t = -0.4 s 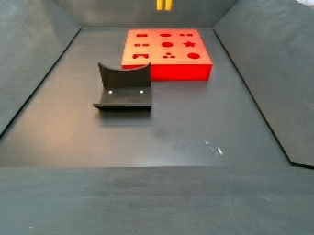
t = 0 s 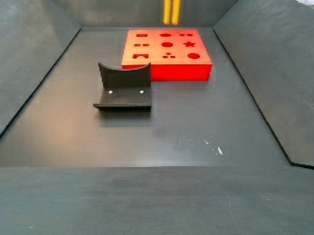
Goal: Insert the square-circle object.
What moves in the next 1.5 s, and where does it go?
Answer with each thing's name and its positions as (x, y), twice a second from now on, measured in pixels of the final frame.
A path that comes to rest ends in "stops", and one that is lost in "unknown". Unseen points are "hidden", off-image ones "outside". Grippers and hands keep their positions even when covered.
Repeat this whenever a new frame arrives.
yellow two-pronged peg: (172, 8) (184, 12) (187, 14) (191, 16)

